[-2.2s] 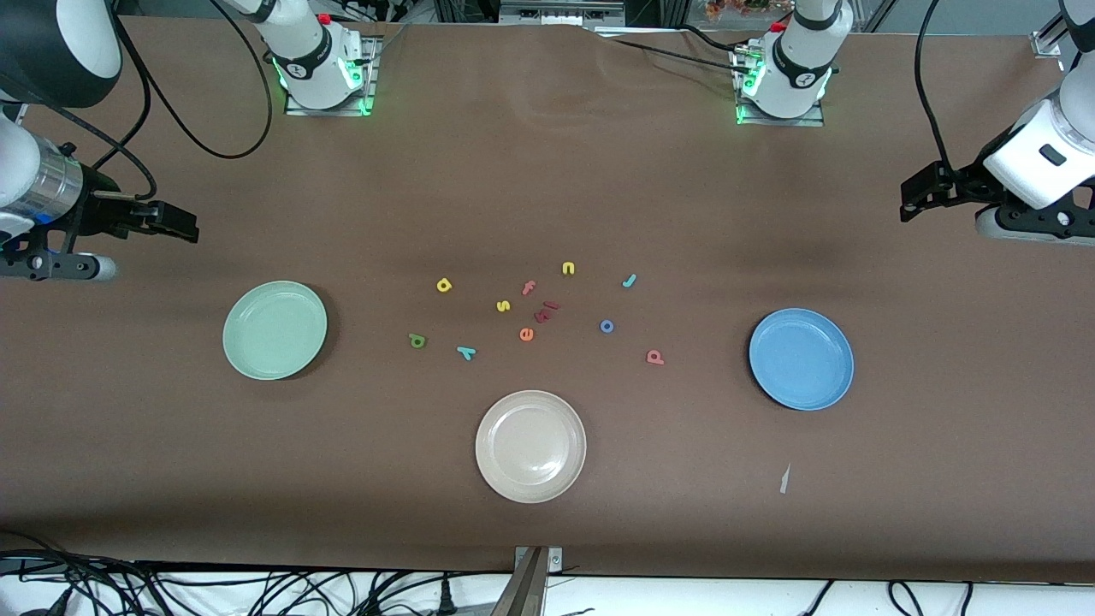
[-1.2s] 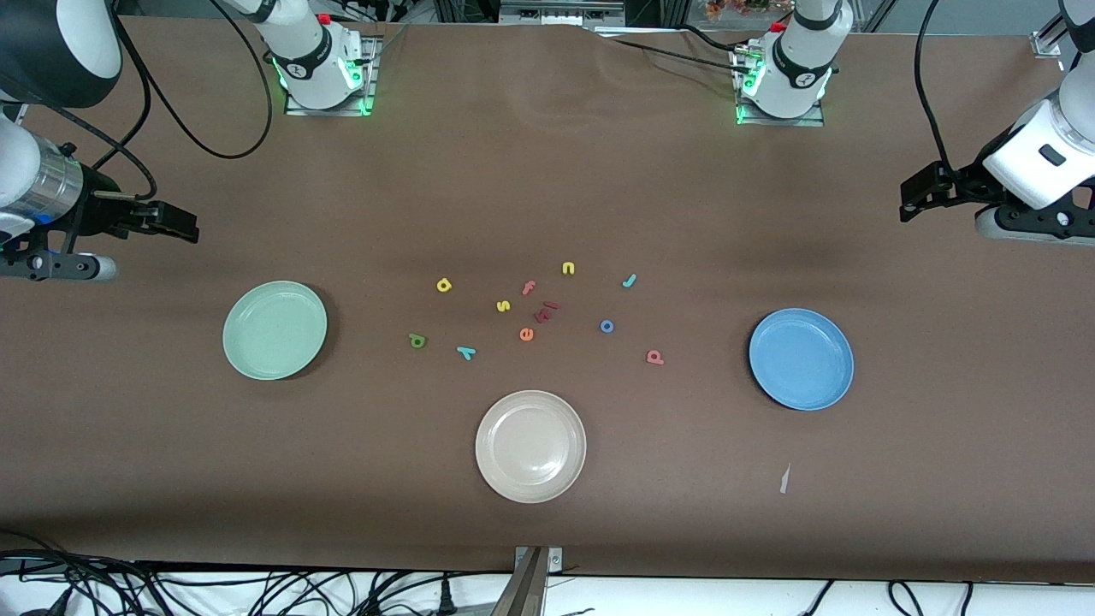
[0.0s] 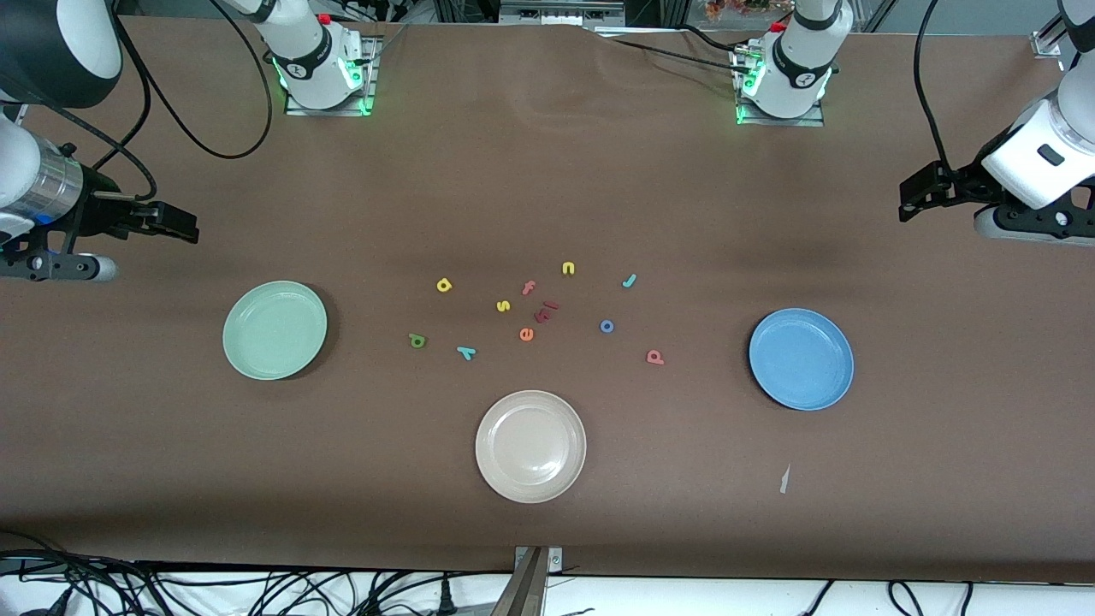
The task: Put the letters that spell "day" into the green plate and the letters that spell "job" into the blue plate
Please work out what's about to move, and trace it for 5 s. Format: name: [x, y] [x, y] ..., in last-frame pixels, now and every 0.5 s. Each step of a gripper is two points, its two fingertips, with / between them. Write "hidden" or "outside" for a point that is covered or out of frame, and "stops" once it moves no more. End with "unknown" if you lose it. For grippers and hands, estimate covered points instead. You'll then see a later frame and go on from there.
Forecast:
robot's left gripper: [902, 216]/[970, 222] [900, 216]/[969, 222] [899, 214]/[967, 221] [901, 204]/[971, 211] [901, 205]/[970, 212] [892, 204]/[961, 212] [854, 207]/[920, 220] [732, 252]/[784, 272] [661, 299]/[706, 322] [629, 313]/[669, 336] [630, 336]/[668, 360]
robot's right gripper: [130, 234]/[194, 238] [131, 234]/[194, 238] [131, 234]/[194, 238] [131, 234]/[194, 238] [137, 240]/[200, 243] [202, 266]/[262, 268] [297, 282]/[350, 297] [356, 277]/[402, 294] [391, 274]/[434, 289] [407, 282]/[448, 295] [420, 284]/[461, 295]

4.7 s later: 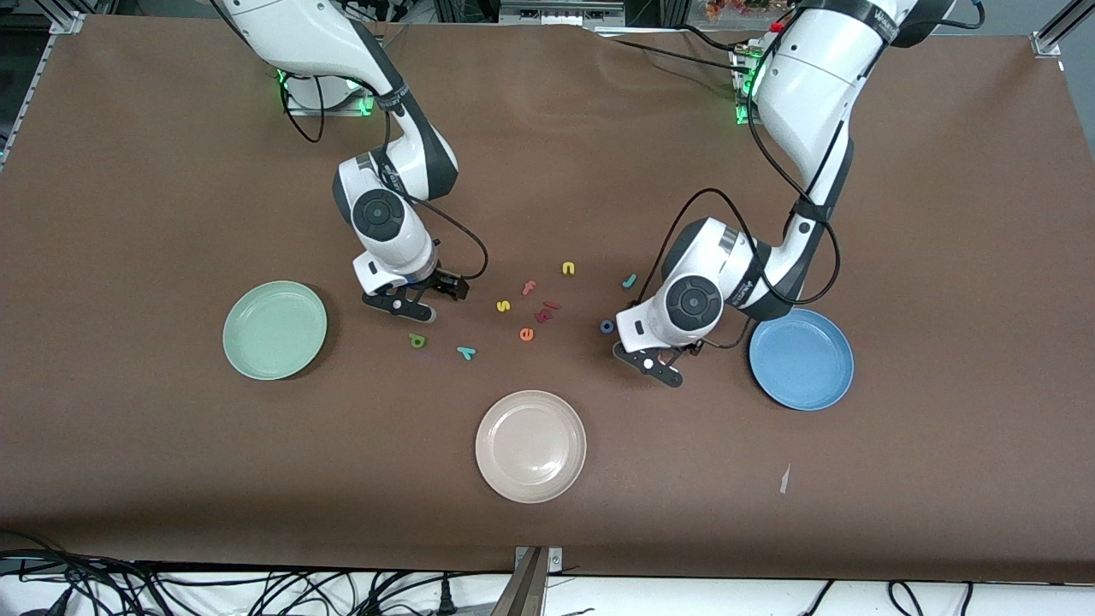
robot's left gripper: [635, 321]/[675, 342] [632, 341]/[668, 368] [642, 347]/[673, 380] [643, 347]/[674, 381] [643, 347]/[673, 380] [645, 353]/[667, 377] [648, 359]/[658, 370] [646, 360]/[655, 370] [657, 363]/[666, 373] [726, 361]/[735, 371] [775, 350]/[788, 365]
robot's right gripper: [413, 285]/[454, 297] [421, 285]/[461, 296] [425, 286]/[464, 296] [432, 288]/[459, 296] [437, 290]/[455, 295] [441, 292]/[453, 295] [441, 292]/[452, 295] [427, 296]/[439, 299] [342, 313]/[355, 314] [278, 309]/[292, 308] [248, 308]/[277, 307]

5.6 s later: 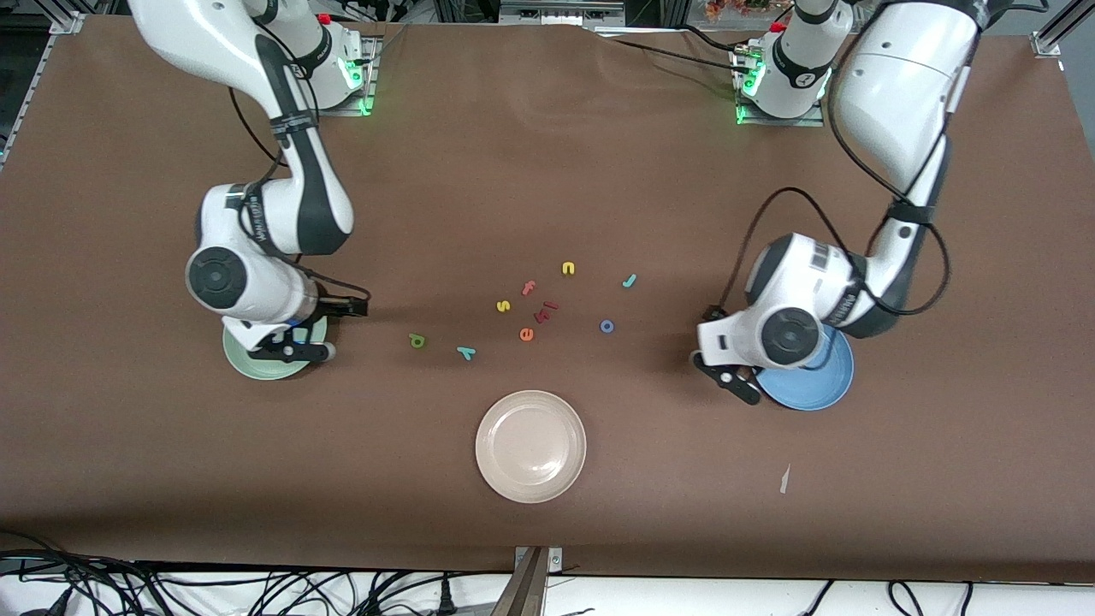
green letter a: [416, 341] [416, 341] [416, 341] [416, 341] [416, 341] [416, 341] [416, 341] hidden hidden [299, 318] hidden
robot's left gripper: [713, 322]/[752, 348] [631, 314]/[676, 323] [592, 319]/[634, 327] [589, 321]/[625, 327] [593, 322]/[612, 325] [598, 326]/[611, 328] [630, 322]/[645, 323] [722, 325]/[737, 329] [768, 337]/[782, 342] [761, 336]/[779, 342] [719, 313]/[765, 329]
robot's right gripper: [310, 310]/[357, 312] [370, 323]/[415, 327] [390, 332]/[434, 334] [396, 336]/[436, 337] [399, 337]/[434, 337] [406, 340]/[426, 339] [408, 341]/[424, 340] [372, 333]/[388, 331] [295, 317]/[311, 314] [282, 312]/[303, 308] [297, 314]/[342, 310]

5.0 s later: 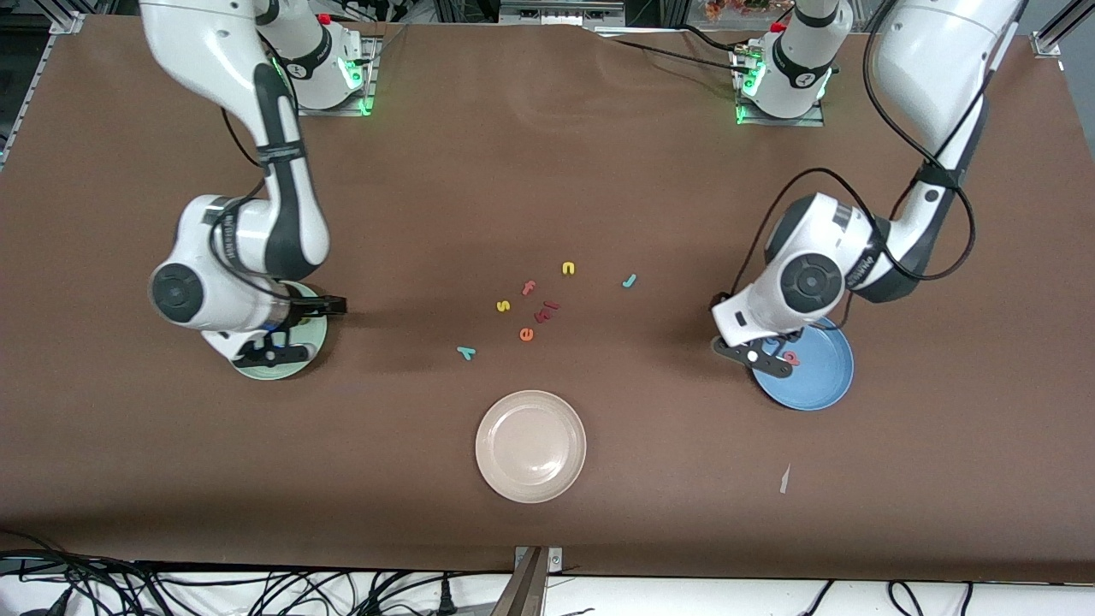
robot's left gripper: [719, 312]/[765, 329] [647, 276]/[695, 281] [613, 269]/[658, 273] [610, 272]/[654, 279] [607, 273]/[641, 279] [617, 277]/[624, 278] [620, 280]/[625, 281] [673, 302]/[678, 304] [771, 330]/[776, 333] [808, 337]/[814, 340] [806, 342]/[840, 359]
robot's right gripper: [297, 314]/[342, 310] [391, 326]/[436, 329] [416, 351]/[460, 346] [428, 356]/[469, 336] [436, 354]/[472, 327] [446, 363]/[477, 334] [451, 365]/[474, 341] [460, 358]/[466, 351] [454, 362]/[460, 356] [378, 343]/[385, 339] [299, 320]/[306, 317]

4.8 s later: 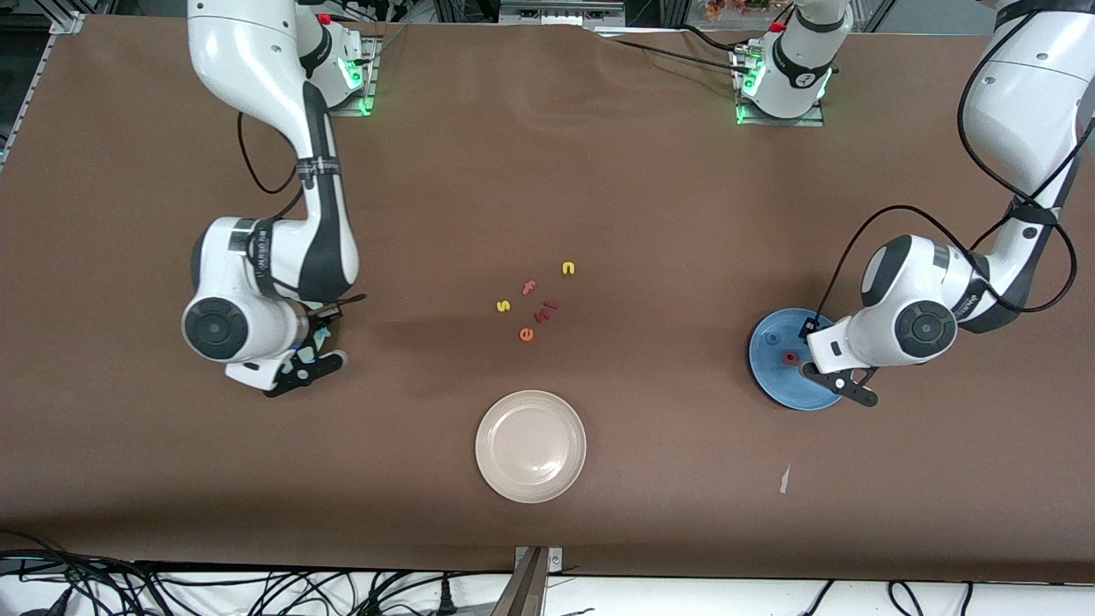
robot's left gripper: [806, 338]/[831, 350] [802, 344]/[849, 368] [850, 342]/[909, 365] [914, 303]/[983, 318] [928, 243]/[998, 252] [923, 217]/[992, 224] [922, 214]/[990, 221] [918, 207]/[985, 214] [910, 205]/[977, 214] stops
robot's right gripper: [316, 326]/[324, 323] [263, 316]/[270, 314] [254, 314]/[263, 313] [246, 312]/[286, 307] [280, 310]/[327, 310] [291, 307]/[338, 310] [284, 310]/[332, 311] [224, 305]/[274, 302] [158, 237]/[216, 235] [100, 209]/[165, 209] [105, 215]/[170, 214]

